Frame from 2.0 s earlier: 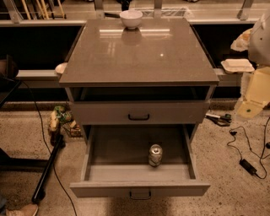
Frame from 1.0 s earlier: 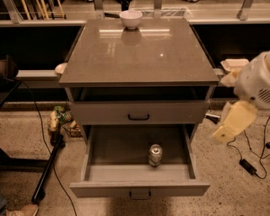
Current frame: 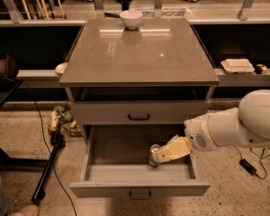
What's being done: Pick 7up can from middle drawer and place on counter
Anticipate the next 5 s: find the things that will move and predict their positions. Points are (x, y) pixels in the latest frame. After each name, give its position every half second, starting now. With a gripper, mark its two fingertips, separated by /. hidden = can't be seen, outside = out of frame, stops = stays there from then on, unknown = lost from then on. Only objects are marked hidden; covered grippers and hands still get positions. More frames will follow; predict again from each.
robot gripper with yellow fingers: (154, 158)/(170, 139) (151, 161)/(171, 138) (148, 165)/(172, 137) (146, 167)/(172, 137) (143, 165)/(170, 140) (141, 165)/(169, 140) (140, 164)/(167, 140) (138, 163)/(164, 140) (140, 160)/(162, 143) (145, 157)/(161, 146) (151, 155)/(165, 146)

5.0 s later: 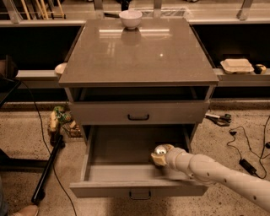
7up can: (160, 156) (165, 152) (171, 148) (178, 138) (190, 116) (200, 100) (204, 94) (211, 72) (215, 51) (204, 42) (192, 32)
robot gripper with yellow fingers: (151, 155)/(165, 146) (157, 152)/(169, 141) (162, 148)/(172, 136) (169, 140)/(178, 125) (180, 121)/(189, 103) (189, 106)/(197, 86) (193, 100)/(200, 80) (201, 77)/(209, 56) (205, 56)/(214, 34) (193, 45)/(203, 25) (181, 34)/(192, 17)

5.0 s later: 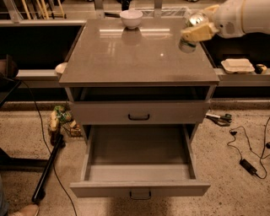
7up can: (192, 32) (188, 30) (183, 27) (181, 26) (176, 26) (171, 31) (167, 36) (165, 39) (162, 40) (160, 42) (159, 43)
robot gripper with yellow fingers: (181, 34)/(192, 17) (177, 29)/(187, 15) (172, 24)/(182, 14) (169, 21)/(181, 12) (164, 19)/(176, 11) (159, 25)/(172, 16) (157, 29)/(169, 20) (155, 31)/(166, 23) (152, 33)/(164, 25) (150, 35)/(163, 27) (150, 35)/(162, 27)

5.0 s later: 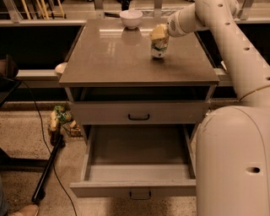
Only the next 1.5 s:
robot gripper with yellow fingers: (150, 35)/(162, 27) (147, 37)/(161, 27) (143, 38)/(161, 25) (146, 33)/(164, 20)

